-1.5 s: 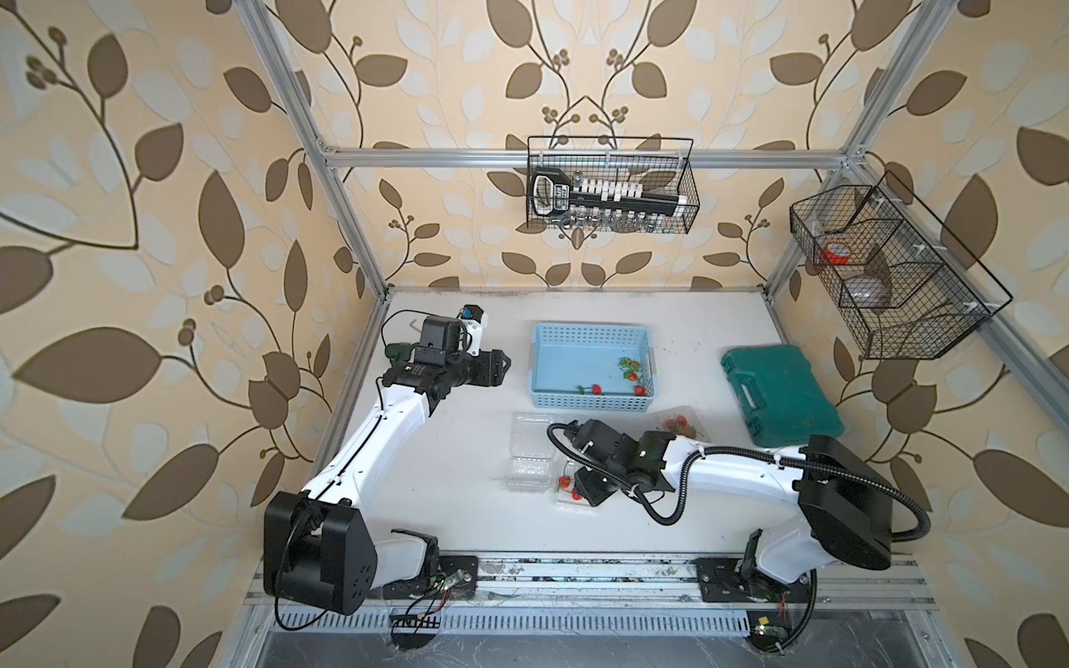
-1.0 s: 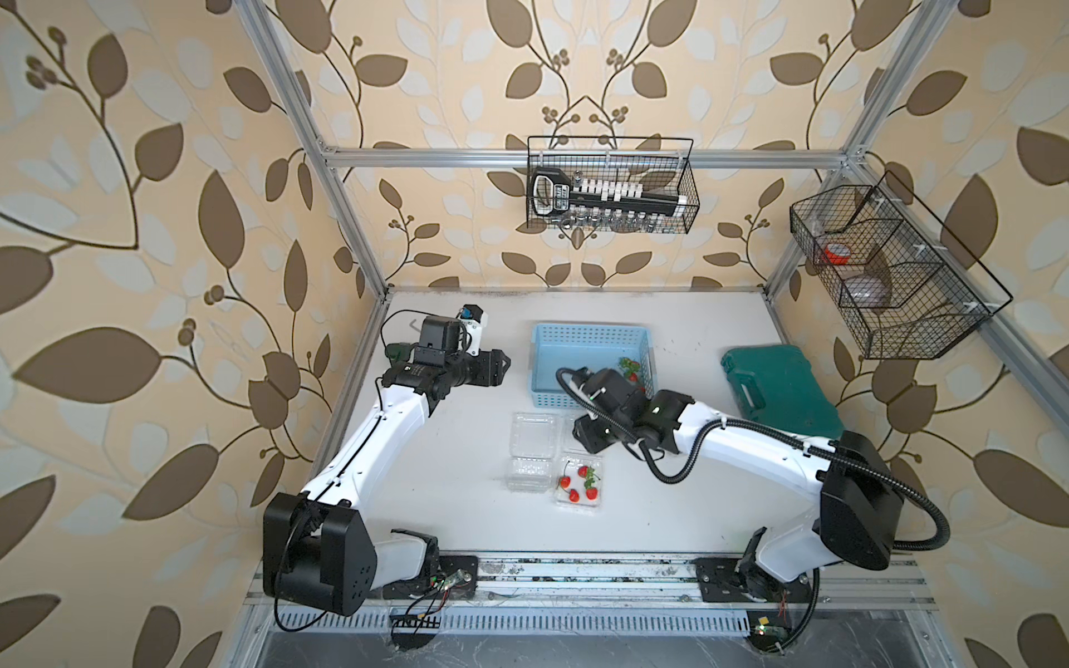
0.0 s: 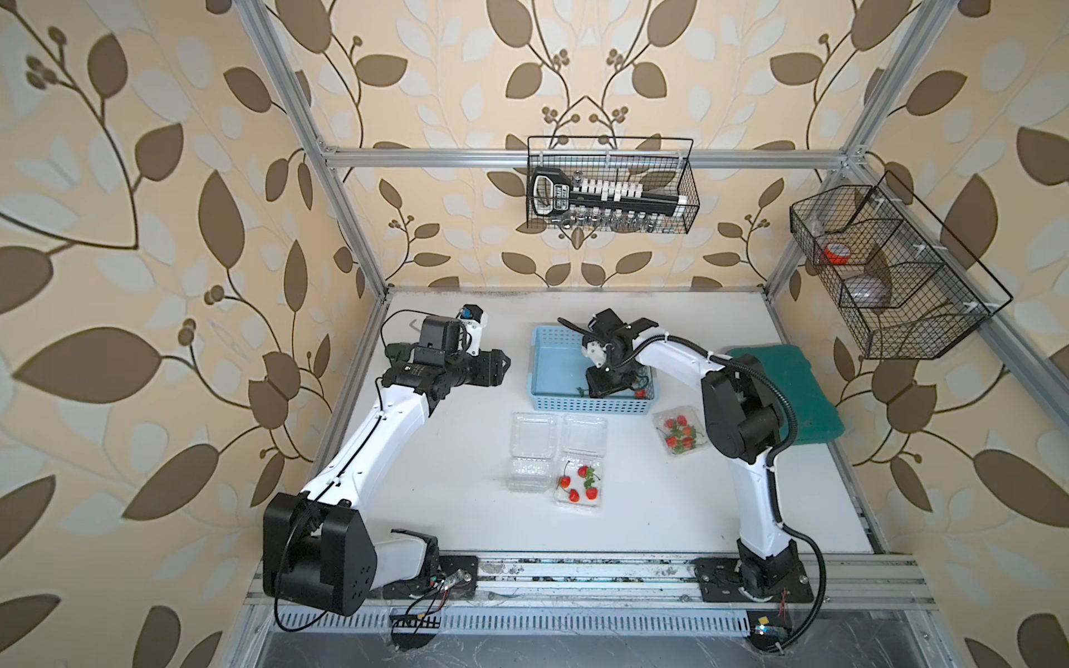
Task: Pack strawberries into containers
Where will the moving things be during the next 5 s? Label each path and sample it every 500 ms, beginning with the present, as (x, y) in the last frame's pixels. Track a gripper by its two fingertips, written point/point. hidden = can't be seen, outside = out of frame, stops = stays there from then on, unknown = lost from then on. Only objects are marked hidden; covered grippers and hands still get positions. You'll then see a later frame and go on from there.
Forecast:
robot's right gripper: (591, 396)/(605, 392) (591, 388)/(596, 386) (588, 368)/(592, 367) (584, 371)/(597, 367) (581, 376)/(595, 375) (582, 381)/(597, 381) (584, 384)/(594, 383) (585, 377)/(592, 376) (574, 385)/(580, 383) (581, 487)/(588, 482) (570, 472)/(584, 464)

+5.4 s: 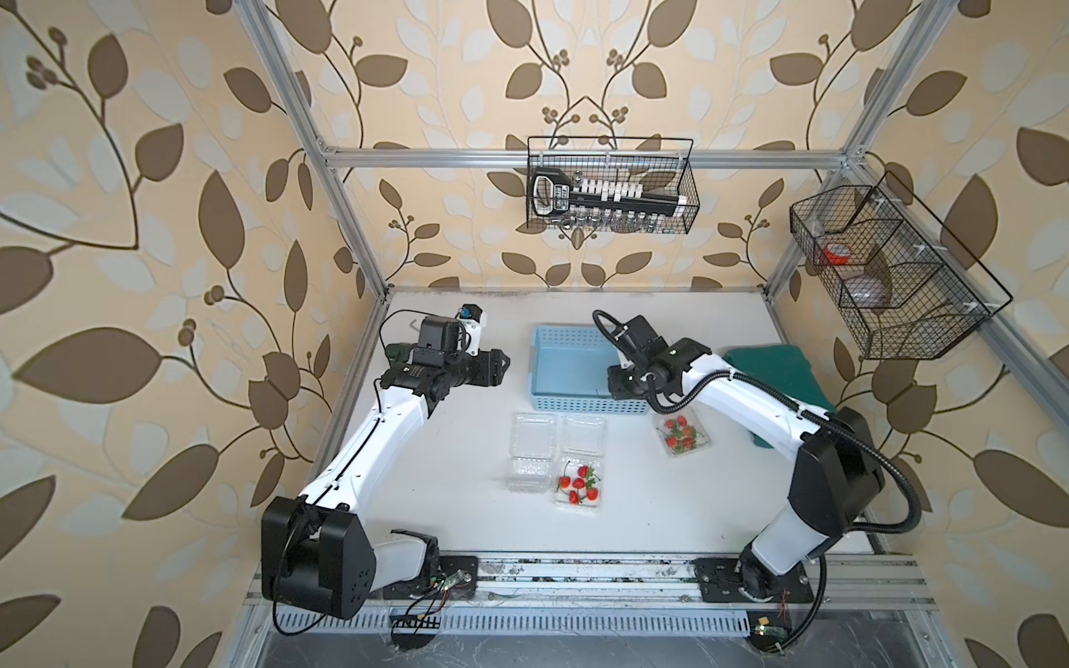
robot's right gripper: (609, 389)/(624, 387) (617, 366)/(631, 364) (617, 367)/(628, 365) (621, 363)/(623, 363) (621, 352)/(622, 351) (615, 360)/(628, 358) (614, 367)/(624, 367) (619, 365)/(619, 365) (604, 376)/(604, 376) (585, 479)/(588, 476) (596, 465)/(606, 462)

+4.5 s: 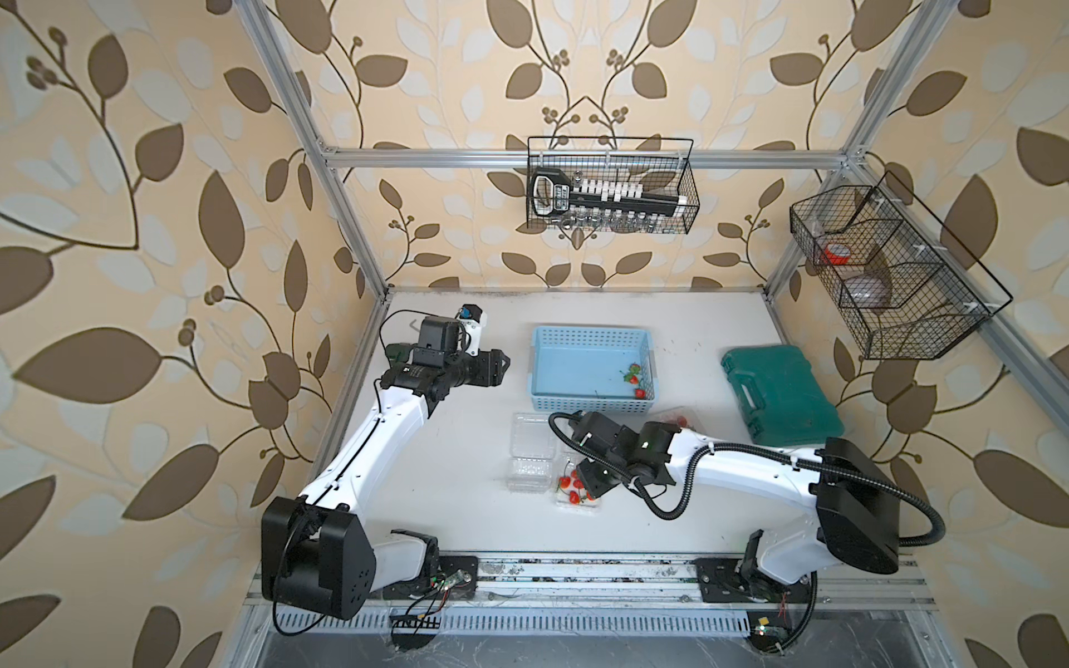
red strawberry: (578, 484) (580, 489) (583, 494) (585, 495) (588, 479) (586, 463) (585, 447) (583, 431) (599, 444) (603, 461) (600, 467)
leafy strawberry: hidden hidden hidden (583, 475) (586, 456) (585, 440) (583, 425) (581, 409) (597, 424) (602, 442) (599, 448)
clear clamshell container: (581, 463) (579, 468) (578, 473) (576, 475) (575, 459) (573, 445) (572, 431) (571, 417) (589, 433) (594, 446) (590, 447)
robot's left gripper: (480, 359)/(508, 362) (480, 358)/(508, 361) (480, 358)/(508, 361) (480, 358)/(508, 361) (483, 359)/(511, 362) (512, 375)/(534, 376) (518, 377)/(539, 376) (531, 376)/(551, 376) (544, 381)/(564, 383) (549, 401)/(570, 403) (548, 410)/(570, 411)
robot's right gripper: (585, 479)/(588, 476) (596, 465)/(606, 462) (597, 479)/(607, 476) (604, 489)/(605, 489) (605, 464)/(605, 464) (609, 426)/(609, 426) (604, 409)/(604, 409) (599, 417)/(599, 417) (612, 431)/(612, 431) (621, 454)/(621, 454) (612, 459)/(616, 458)

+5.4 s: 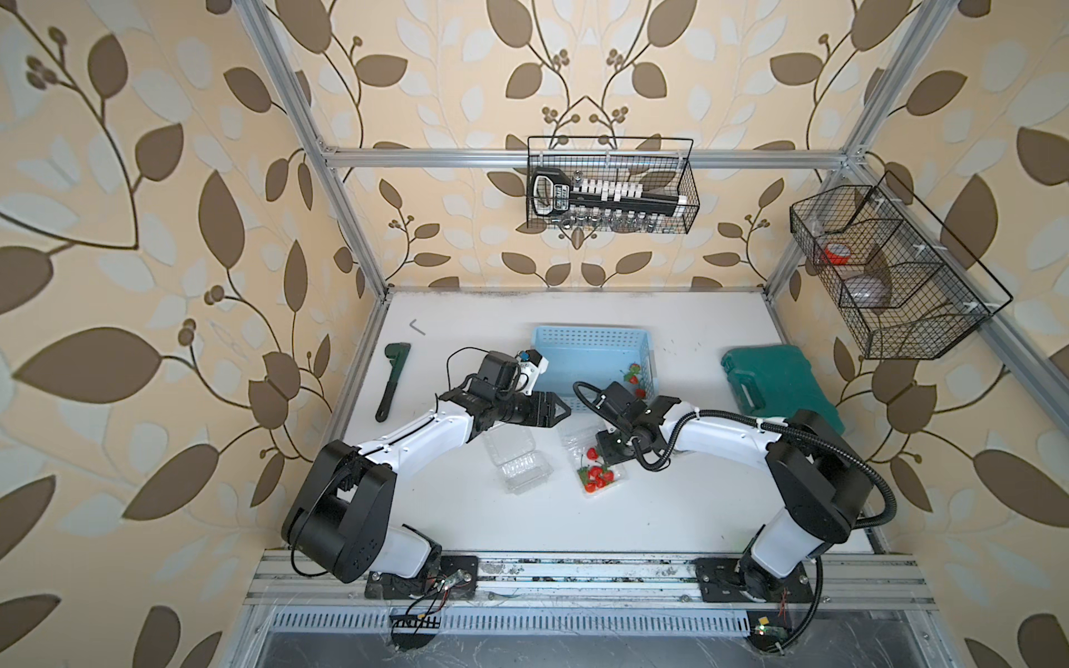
robot's left gripper: (548, 410)/(569, 411) (550, 410)/(572, 411) (560, 418)/(581, 420) (570, 415)/(591, 419) (578, 425)/(600, 432) (592, 437)/(614, 448) (597, 449)/(619, 461) (597, 448)/(618, 460) (596, 447)/(618, 460) (595, 448)/(617, 460) (584, 425)/(609, 438)
robot's right gripper: (604, 455)/(612, 452) (607, 439)/(618, 437) (630, 480)/(641, 479) (626, 489)/(635, 489) (616, 478)/(624, 478) (624, 464)/(631, 465) (642, 444)/(652, 446) (620, 442)/(630, 445) (614, 449)/(624, 451) (615, 453)/(623, 454) (617, 440)/(628, 441)

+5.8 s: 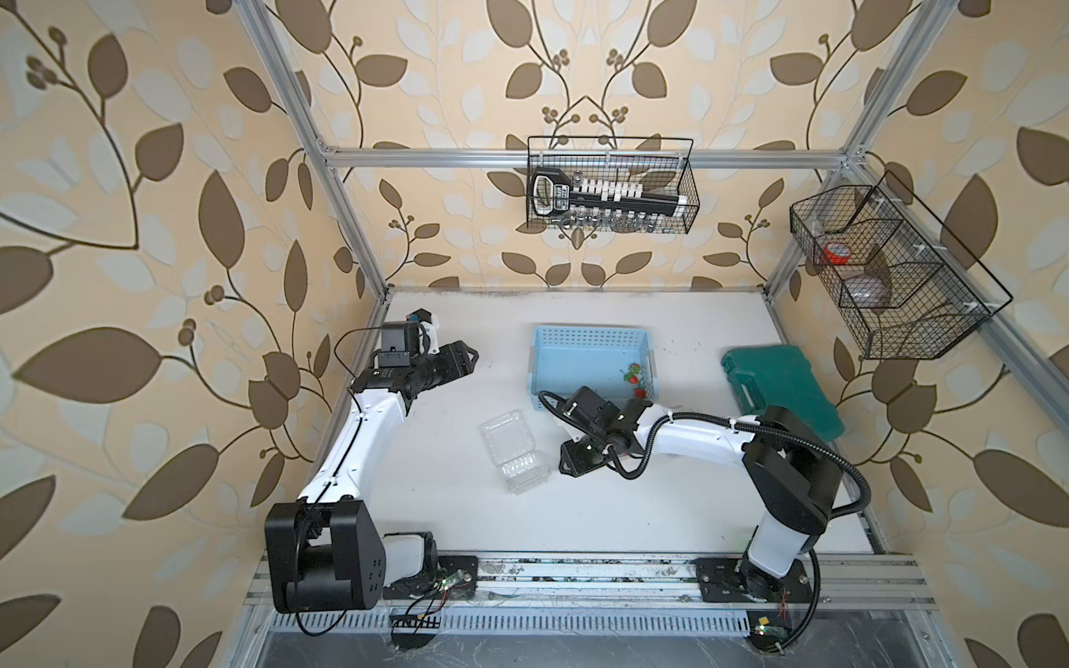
leafy strawberry: (635, 377) hidden (635, 377) (635, 377) (629, 381) (619, 386) (610, 391) (580, 407) (532, 452) (522, 465) (523, 466)
clear clamshell container: (598, 454) (646, 441) (670, 436) stops
clear clamshell with strawberries: hidden (688, 431) (715, 429) stops
robot's left gripper: (450, 365)/(476, 355) (454, 366)/(478, 356) (467, 370)/(491, 362) (489, 378)/(514, 377) (489, 379)/(515, 380) (488, 379)/(514, 380) (487, 379)/(514, 380) (487, 379)/(513, 380) (476, 375)/(502, 372) stops
robot's right gripper: (561, 470)/(572, 466) (601, 438)/(613, 439) (644, 416)/(656, 418) (612, 377)/(625, 374) (597, 382)/(608, 376) (591, 394)/(599, 388) (599, 385)/(599, 385) (580, 365)/(580, 365) (514, 442)/(514, 442) (510, 456)/(514, 453) (542, 412)/(551, 408)

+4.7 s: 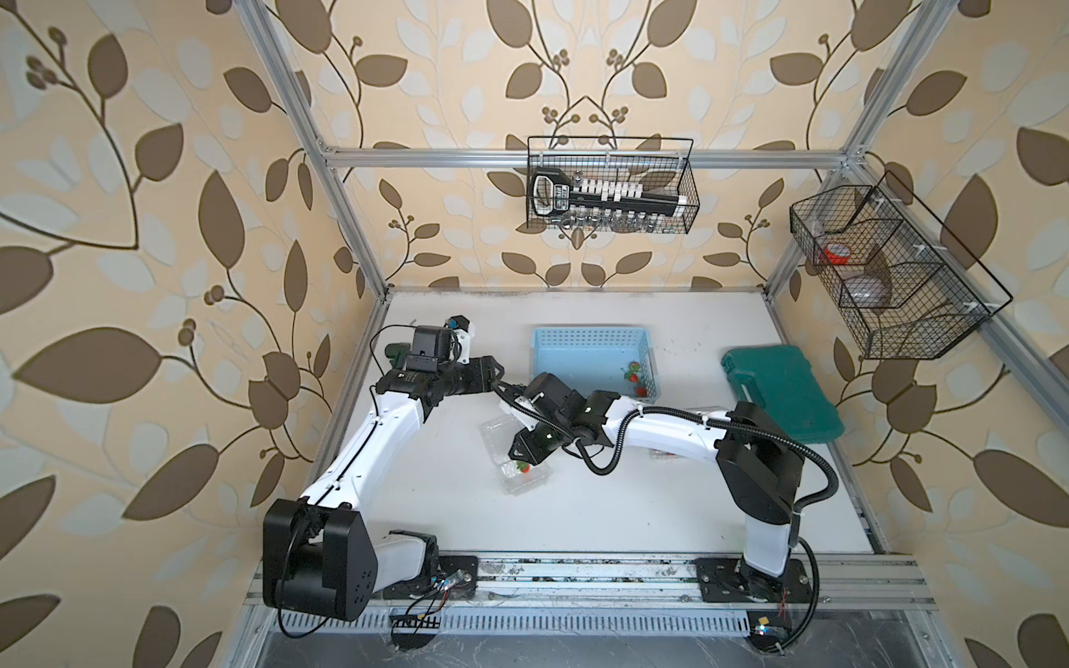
leafy strawberry: (631, 376) (631, 376) (631, 376) (632, 377) (632, 375) (630, 364) (623, 360) (586, 403) (549, 446) (531, 465) (531, 464)
robot's right gripper: (511, 456)/(516, 451) (578, 377)/(589, 375) (619, 362)/(633, 359) (618, 371)/(632, 363) (620, 374)/(631, 367) (627, 371)/(627, 371) (616, 345)/(616, 345) (537, 435)/(537, 435) (524, 457)/(524, 457) (525, 461)/(532, 455) (575, 384)/(585, 380)

